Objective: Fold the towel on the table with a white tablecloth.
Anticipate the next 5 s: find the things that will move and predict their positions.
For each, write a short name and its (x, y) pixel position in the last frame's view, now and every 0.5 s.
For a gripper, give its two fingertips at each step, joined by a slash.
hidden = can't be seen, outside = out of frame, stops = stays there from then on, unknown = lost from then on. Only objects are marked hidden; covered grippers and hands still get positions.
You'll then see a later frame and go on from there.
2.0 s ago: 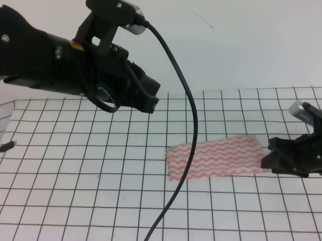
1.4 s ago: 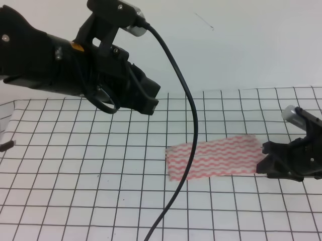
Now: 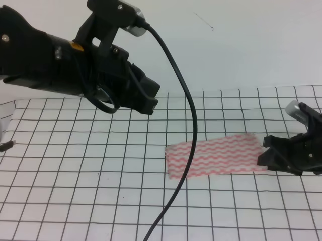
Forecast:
pink and white zigzag towel: (215, 156) (212, 155) (203, 155) (192, 156) (182, 160) (181, 162) stops
left gripper: (156, 103)/(159, 87) (156, 103)/(159, 88) (152, 108)/(155, 92) (150, 112)/(152, 95) (149, 115)/(151, 98) (149, 114)/(152, 98) (150, 112)/(152, 96) (157, 116)/(157, 101) (174, 149)/(176, 142) (175, 170)/(179, 164) (168, 171)/(173, 164)
right gripper: (258, 162)/(264, 141) (250, 160)/(257, 139) (221, 157)/(228, 140) (187, 157)/(193, 143) (162, 170)/(169, 154) (161, 170)/(169, 155) (171, 167)/(174, 157) (190, 134)/(188, 128) (200, 138)/(197, 132) (196, 140)/(193, 134) (193, 146)/(190, 140)

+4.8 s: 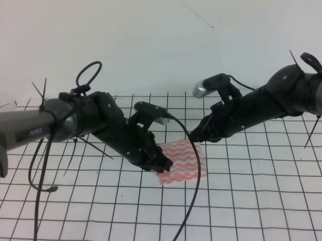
pink and white zigzag towel: (180, 162) (180, 162) (181, 162) (181, 165) (180, 167) (180, 170) (180, 169) (183, 172) stops
left gripper: (169, 169)/(173, 163) (168, 173)/(173, 166) (169, 174)/(174, 167) (167, 167)/(171, 160) (164, 160)/(169, 153) (162, 155)/(166, 149) (161, 161)/(166, 154) (161, 168)/(167, 158) (155, 158)/(161, 149) (128, 110)/(135, 95) (97, 117)/(102, 101)
right gripper: (192, 141)/(189, 135) (194, 153)/(191, 147) (196, 169)/(192, 162) (197, 164)/(194, 158) (199, 159)/(195, 153) (201, 157)/(197, 150) (204, 158)/(200, 151) (204, 150)/(201, 143) (212, 129)/(208, 123) outside outside

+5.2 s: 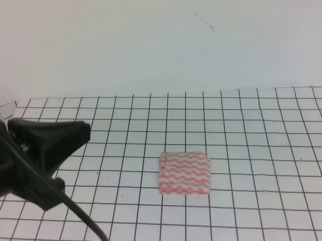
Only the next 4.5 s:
left gripper: (88, 140)/(90, 126) (107, 187)/(110, 173) (109, 216)/(113, 202) outside outside outside outside outside outside outside

